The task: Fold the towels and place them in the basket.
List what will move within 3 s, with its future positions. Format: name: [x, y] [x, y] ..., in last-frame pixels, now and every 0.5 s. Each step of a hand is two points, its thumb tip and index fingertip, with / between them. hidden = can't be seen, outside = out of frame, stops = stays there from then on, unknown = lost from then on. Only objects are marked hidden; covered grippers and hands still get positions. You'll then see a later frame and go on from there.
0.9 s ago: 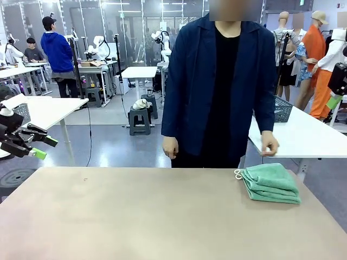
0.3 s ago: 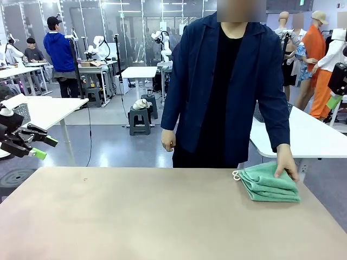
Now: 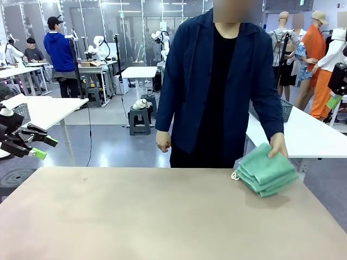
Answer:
folded green towels: [266, 170] [264, 123] [259, 99] [264, 103] [269, 106] stops
hand on the left: [168, 147]/[165, 152] [170, 168]/[166, 171] [205, 161]/[200, 165] [215, 153]/[209, 156] [225, 144]/[219, 146] [236, 142]/[231, 144] [238, 143]/[233, 146]
hand on the right: [269, 157]/[283, 159] [268, 108]/[262, 110] [257, 86]/[253, 89] [262, 93]/[260, 95] [266, 101]/[267, 101] [248, 103]/[246, 104] outside

